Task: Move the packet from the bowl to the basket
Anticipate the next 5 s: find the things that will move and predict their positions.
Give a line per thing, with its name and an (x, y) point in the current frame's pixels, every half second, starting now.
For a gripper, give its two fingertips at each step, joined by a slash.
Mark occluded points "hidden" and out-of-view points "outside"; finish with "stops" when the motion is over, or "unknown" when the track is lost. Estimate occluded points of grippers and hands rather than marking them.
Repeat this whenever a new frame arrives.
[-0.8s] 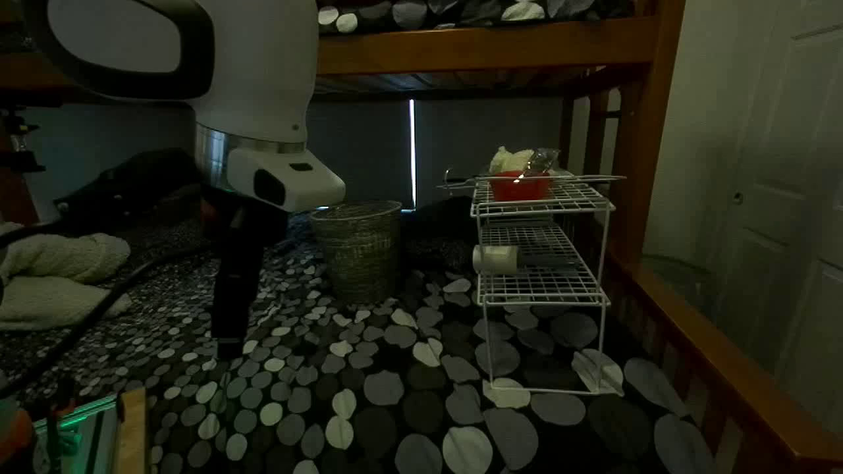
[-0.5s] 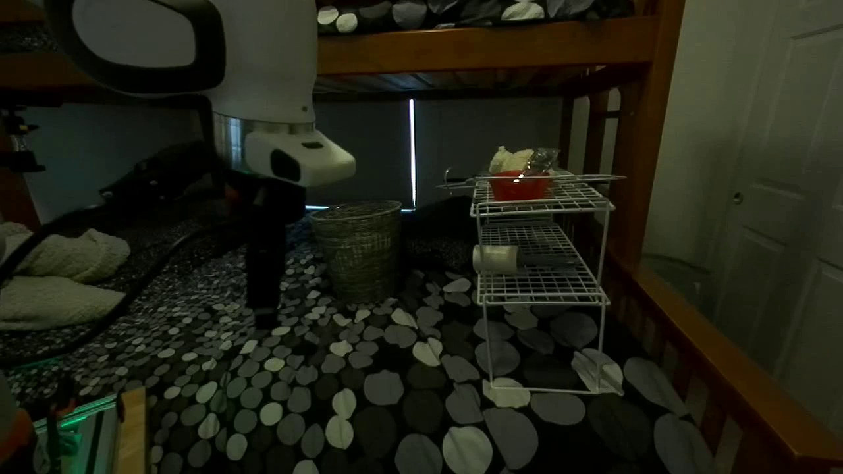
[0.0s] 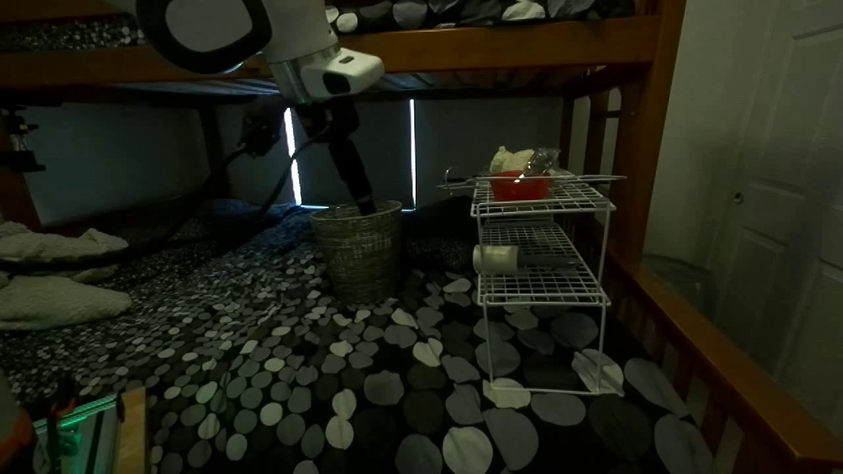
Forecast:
gripper: (370, 212)/(358, 189) (414, 165)/(396, 146) (418, 164)/(402, 144) (462, 168)/(435, 158) (505, 149)/(469, 154) (521, 139)/(486, 147) (536, 159)/(508, 162) (534, 157)/(521, 160) (528, 164)/(527, 164) (533, 150)/(517, 157) (538, 146)/(510, 160)

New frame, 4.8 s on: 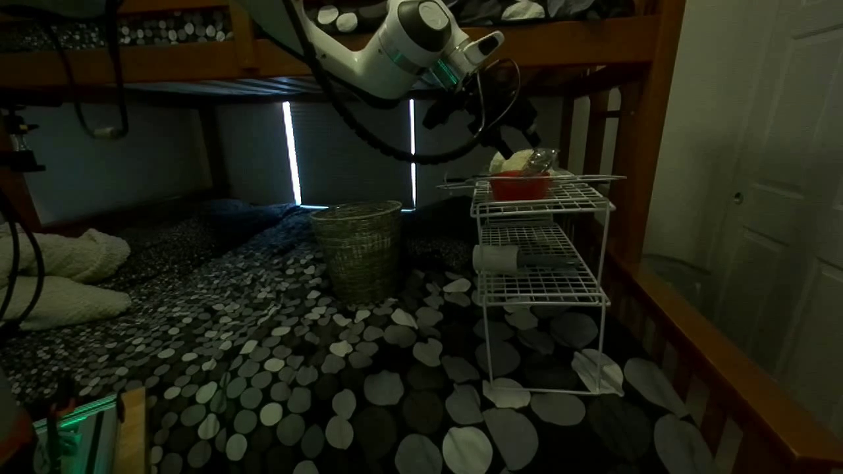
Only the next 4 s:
clear plastic packet: (536, 169) (537, 169) (537, 169) (535, 155) (500, 120) (454, 118) (430, 135) (400, 156) (365, 192)
gripper: (538, 143)/(512, 156) (537, 155)/(514, 166) (534, 170)/(526, 174) (534, 159)/(532, 159) (513, 111)/(511, 112) (449, 119)/(447, 119) (440, 129)/(438, 129) (407, 162)/(405, 162) (356, 175)/(354, 174)

